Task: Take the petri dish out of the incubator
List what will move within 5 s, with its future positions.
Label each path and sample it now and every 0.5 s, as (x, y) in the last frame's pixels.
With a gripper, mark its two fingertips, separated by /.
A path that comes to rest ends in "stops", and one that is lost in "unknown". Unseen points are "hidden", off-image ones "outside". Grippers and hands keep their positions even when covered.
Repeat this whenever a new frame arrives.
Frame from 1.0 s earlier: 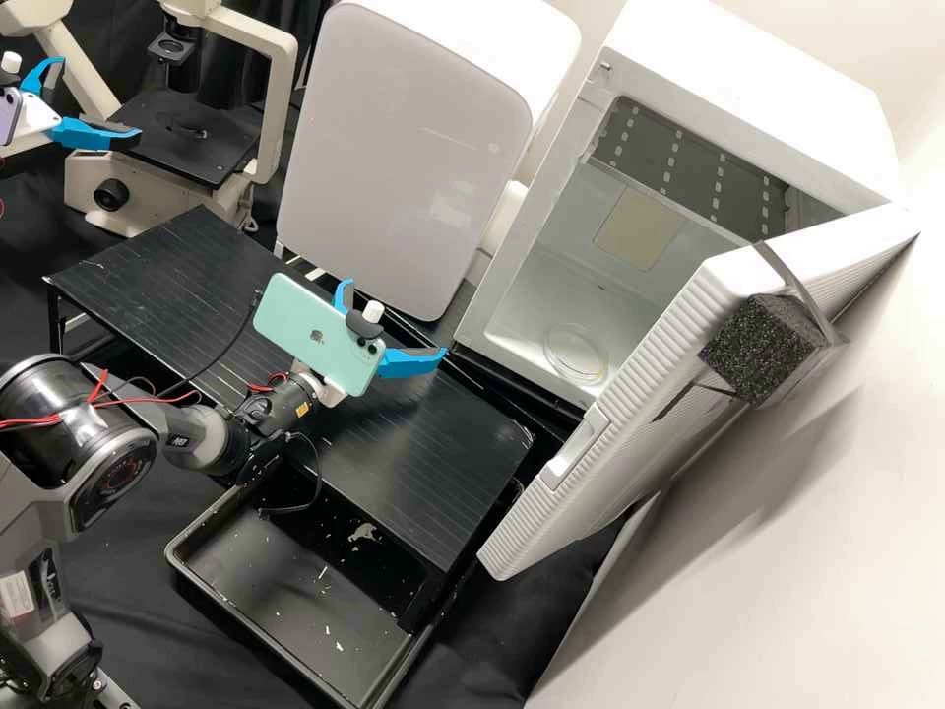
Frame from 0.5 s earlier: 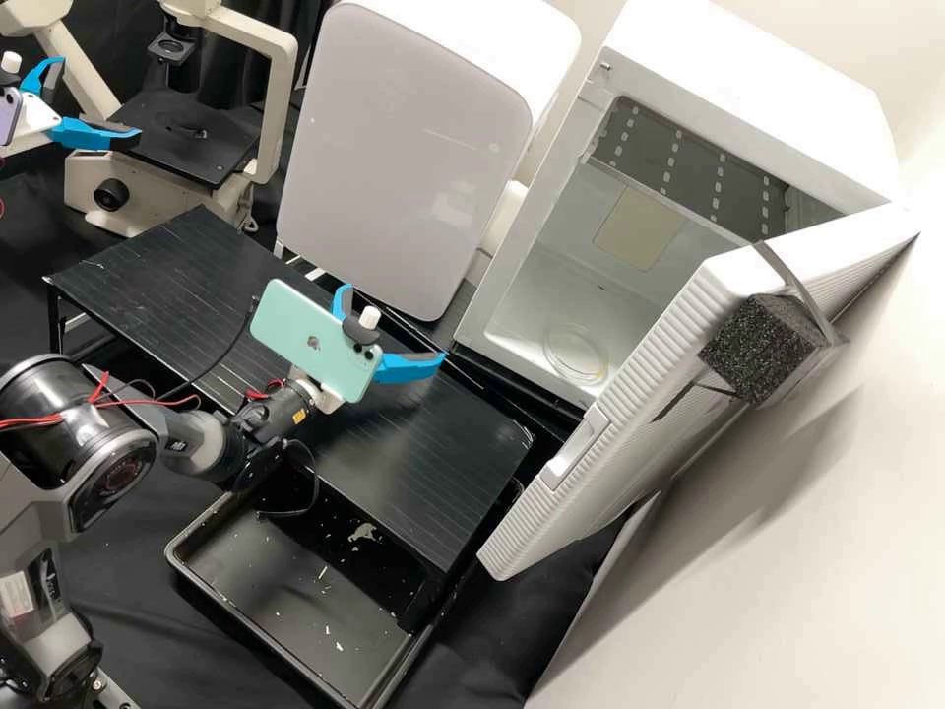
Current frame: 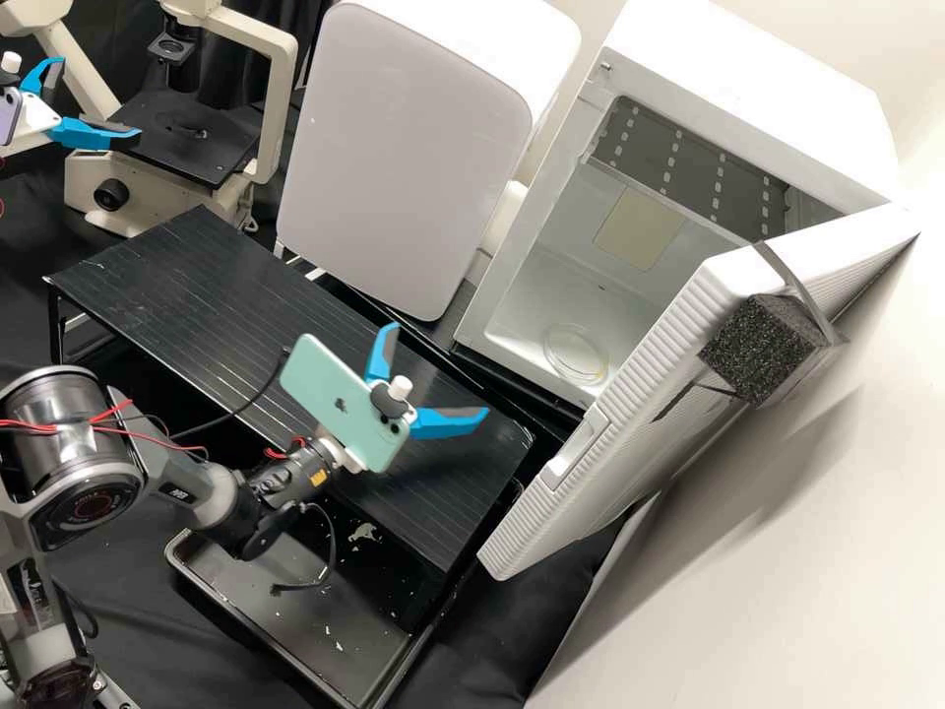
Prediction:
robot's right gripper: (485, 418)/(393, 327) (563, 420)/(475, 326) (590, 406)/(506, 317) (610, 405)/(527, 319) (626, 422)/(547, 330) (624, 410)/(540, 324) (624, 409)/(538, 326) (612, 386)/(551, 331) (617, 388)/(555, 333) (616, 390)/(555, 335) (613, 397)/(552, 340)

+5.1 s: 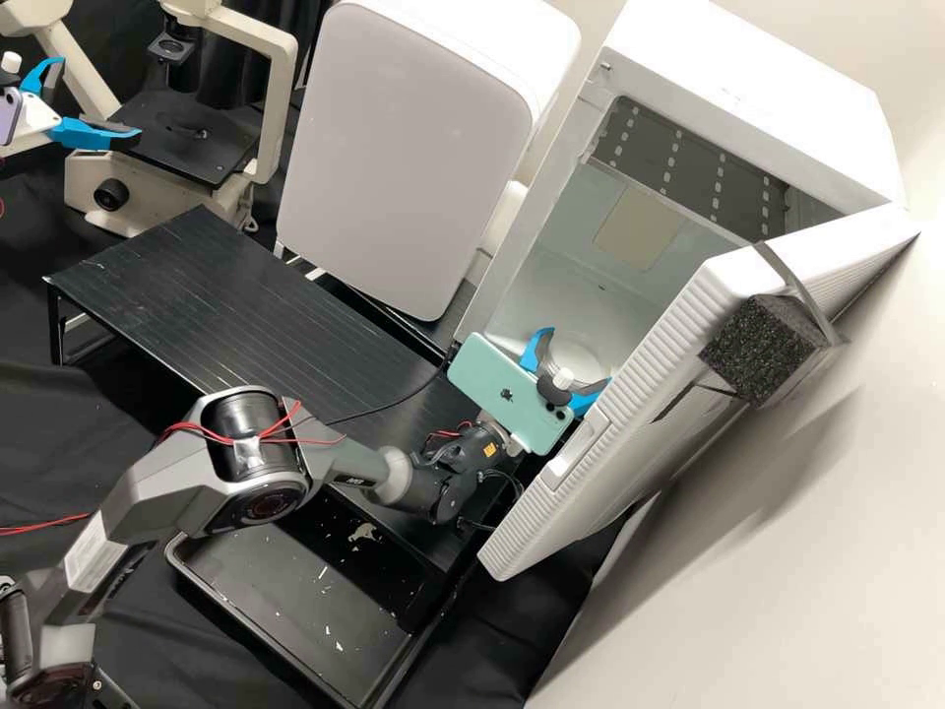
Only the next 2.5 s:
clear petri dish: (574, 365) (545, 375) (469, 360) (362, 366) (346, 371) (331, 377)
robot's right gripper: (609, 400)/(548, 342) (594, 411)/(531, 347) (505, 385)/(436, 324) (392, 391)/(316, 342) (387, 411)/(275, 342) (383, 412)/(268, 344)

